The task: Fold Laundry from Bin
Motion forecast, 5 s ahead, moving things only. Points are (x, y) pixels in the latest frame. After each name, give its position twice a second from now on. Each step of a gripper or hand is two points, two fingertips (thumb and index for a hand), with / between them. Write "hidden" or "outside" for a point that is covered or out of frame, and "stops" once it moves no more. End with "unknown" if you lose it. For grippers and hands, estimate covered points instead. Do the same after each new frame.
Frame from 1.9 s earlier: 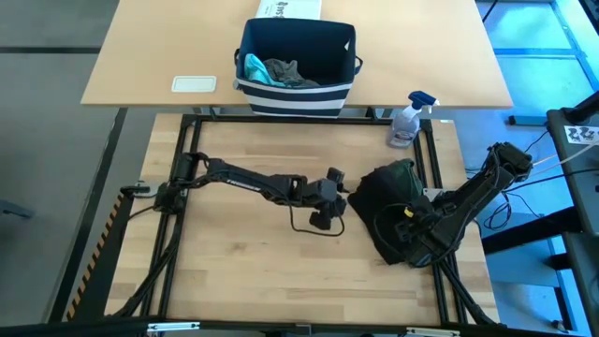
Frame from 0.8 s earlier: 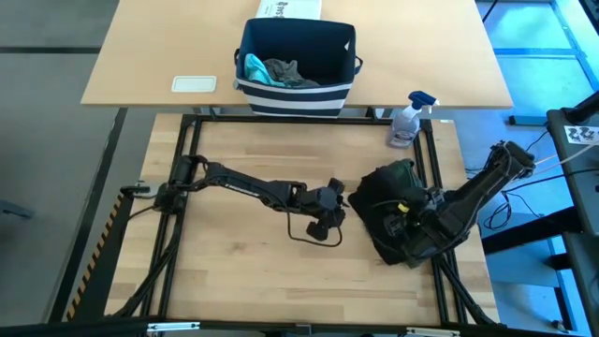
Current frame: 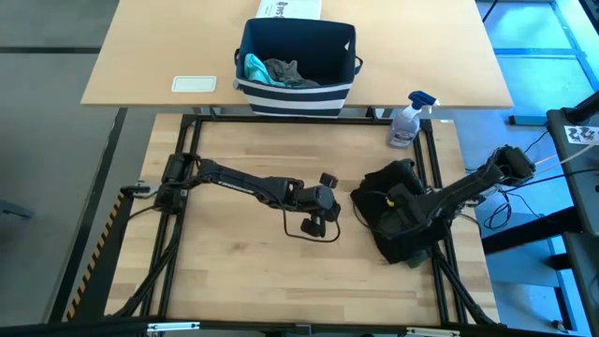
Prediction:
black folded garment: (390, 213) (385, 213) (374, 210) (368, 208) (373, 206) (374, 205) (377, 205) (388, 205) stops
dark green folded garment: (403, 213) (399, 213) (387, 212) (380, 211) (381, 210) (381, 210) (382, 210) (389, 212) stops
robot's left gripper: (338, 207)/(338, 207) (329, 207)/(329, 207) (308, 202)/(308, 202) (302, 208)/(302, 208) (304, 208)/(304, 208) (305, 209)/(305, 209) (307, 209)/(307, 209) (307, 209)/(307, 209) (298, 188)/(298, 188) (285, 116)/(285, 116) (272, 81)/(276, 90)
robot's right gripper: (405, 204)/(405, 204) (393, 215)/(393, 215) (367, 206)/(367, 206) (364, 182)/(364, 182) (388, 177)/(388, 177) (373, 177)/(373, 177) (367, 193)/(367, 192) (385, 195)/(385, 194) (369, 176)/(369, 176) (354, 120)/(354, 120) (331, 95)/(336, 86)

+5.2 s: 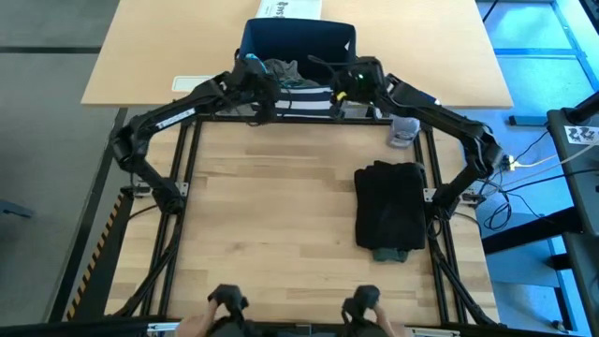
navy and white striped bin: (297, 66) (297, 66) (296, 71) (295, 75) (295, 88) (296, 96) (296, 98) (296, 98) (295, 98) (294, 97) (292, 93)
turquoise shorts: (270, 79) (270, 79) (275, 87) (280, 95) (282, 107) (284, 116) (285, 121) (286, 121) (283, 110) (277, 92) (256, 107)
gray garment: (288, 77) (288, 77) (286, 79) (285, 81) (287, 95) (288, 105) stops
hand on the left: (220, 314)/(214, 301) (223, 313)/(216, 301) outside outside outside outside outside (200, 324)/(192, 317) outside outside outside
hand on the right: (368, 318)/(376, 306) (362, 305)/(371, 293) (359, 315)/(368, 304) (357, 326)/(366, 315) outside outside outside outside outside outside outside
robot's left gripper: (275, 82)/(279, 96) (272, 89)/(275, 101) (275, 107)/(276, 114) (280, 113)/(280, 113) (279, 128)/(279, 129) (278, 102)/(280, 114) (253, 93)/(257, 104) (258, 109)/(260, 118) (257, 116)/(257, 117) (249, 60)/(249, 60) (238, 100)/(238, 100)
robot's right gripper: (325, 92)/(331, 80) (326, 94)/(330, 83) (323, 116)/(325, 105) (325, 116)/(328, 107) (328, 132)/(329, 123) (328, 134)/(329, 124) (328, 134)/(329, 124) (327, 133)/(328, 123) (327, 133)/(328, 123) (326, 124)/(328, 114) (324, 111)/(328, 101)

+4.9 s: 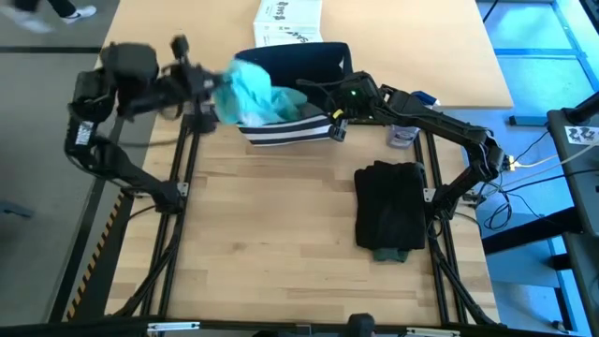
navy and white striped bin: (293, 94) (290, 90) (289, 111) (289, 115) (288, 118) (288, 117) (286, 113) (276, 99) (268, 86) (268, 79) (269, 72)
turquoise shorts: (255, 95) (260, 157) (256, 199) (242, 222) (237, 234) (246, 229) (253, 224) (254, 224) (255, 222) (257, 219) (259, 216)
gray garment: (289, 109) (284, 109) (279, 131) (278, 136) (278, 139) (278, 139) (276, 137) (268, 123) (262, 110) (262, 102) (262, 93)
hand on the right: outside (372, 332)/(380, 323) (373, 330)/(383, 320) (365, 334)/(374, 327) (360, 335)/(369, 331) outside outside outside (316, 334)/(323, 325) (308, 328)/(316, 318) (300, 322)/(308, 312)
robot's left gripper: (233, 77)/(233, 78) (245, 211)/(245, 211) (234, 263)/(234, 264) (179, 274)/(179, 275) (208, 270)/(208, 270) (236, 268)/(236, 269) (244, 282)/(244, 282) (243, 280)/(243, 280) (245, 272)/(245, 272) (247, 255)/(247, 256) (252, 246)/(252, 246)
robot's right gripper: (323, 113)/(327, 103) (329, 103)/(333, 94) (331, 101)/(336, 92) (330, 99)/(335, 91) (314, 120)/(317, 110) (304, 165)/(303, 154) (304, 172)/(303, 161) (287, 143)/(288, 133) (295, 127)/(297, 118) (274, 159)/(273, 149) (273, 115)/(276, 106)

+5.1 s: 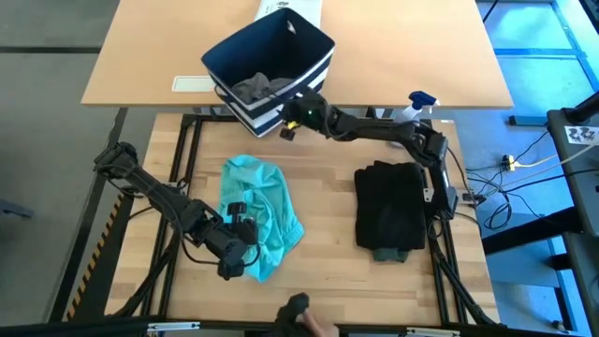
turquoise shorts: (259, 215) (260, 215) (260, 215) (261, 215) (260, 215) (260, 215) (260, 215) (260, 215) (260, 213) (261, 208) (264, 202)
robot's left gripper: (254, 242)/(254, 243) (263, 217)/(264, 219) (270, 210)/(272, 220) (256, 253)/(255, 263) (249, 270)/(249, 280) (239, 258)/(241, 267) (254, 254)/(255, 263) (259, 253)/(259, 262) (258, 239)/(259, 247) (255, 223)/(255, 223) (263, 206)/(263, 206)
robot's right gripper: (277, 110)/(281, 102) (294, 141)/(295, 131) (321, 178)/(323, 171) (317, 210)/(318, 204) (312, 210)/(313, 204) (310, 209)/(312, 203) (307, 212)/(308, 206) (308, 214)/(309, 208) (308, 215)/(309, 209) (307, 221)/(307, 215) (307, 204)/(309, 198)

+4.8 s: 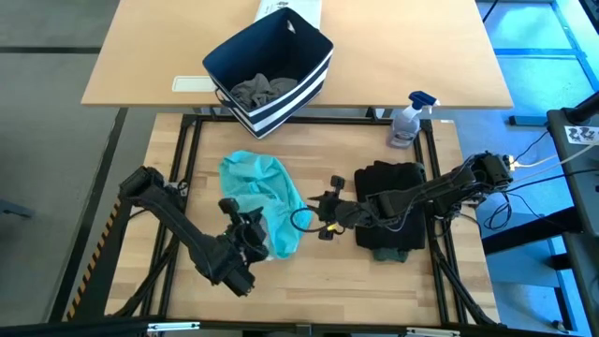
turquoise shorts: (263, 203) (266, 201) (264, 200) (265, 195) (262, 186) (262, 186) (262, 186) (262, 184) (269, 176) (290, 176) (300, 178)
robot's left gripper: (262, 209)/(262, 209) (256, 205)/(256, 205) (242, 201)/(242, 201) (234, 184)/(234, 184) (231, 169)/(231, 169) (231, 169)/(231, 169) (232, 169)/(232, 169) (232, 170)/(232, 170) (230, 161)/(230, 161) (235, 180)/(236, 183) (251, 200)/(253, 206)
robot's right gripper: (307, 205)/(308, 200) (306, 204)/(308, 198) (308, 205)/(309, 199) (317, 199)/(318, 194) (302, 218)/(302, 206) (300, 222)/(298, 206) (294, 215)/(294, 201) (294, 205)/(295, 198) (308, 175)/(308, 175) (342, 143)/(342, 143) (344, 142)/(344, 142)

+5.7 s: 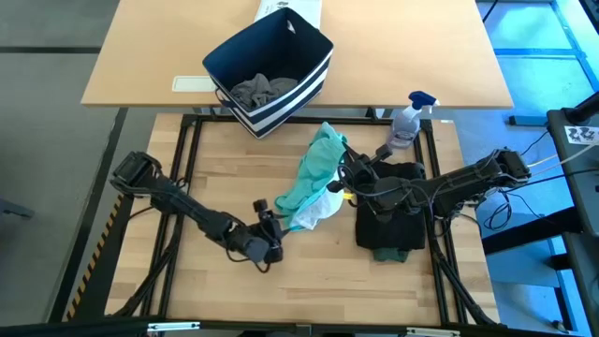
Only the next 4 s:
turquoise shorts: (314, 182) (314, 182) (311, 182) (301, 178) (292, 174) (286, 170) (287, 172) (289, 173) (292, 176)
robot's left gripper: (288, 218)/(291, 229) (289, 210)/(294, 221) (281, 202)/(283, 205) (265, 184)/(265, 184) (240, 157)/(240, 157) (236, 145)/(236, 145) (239, 140)/(239, 140) stops
robot's right gripper: (342, 143)/(343, 143) (342, 144)/(342, 144) (342, 145)/(342, 145) (342, 147)/(342, 147) (330, 170)/(330, 170) (339, 183)/(339, 182) (323, 196)/(332, 187) (310, 214)/(321, 204) (311, 223)/(321, 213)

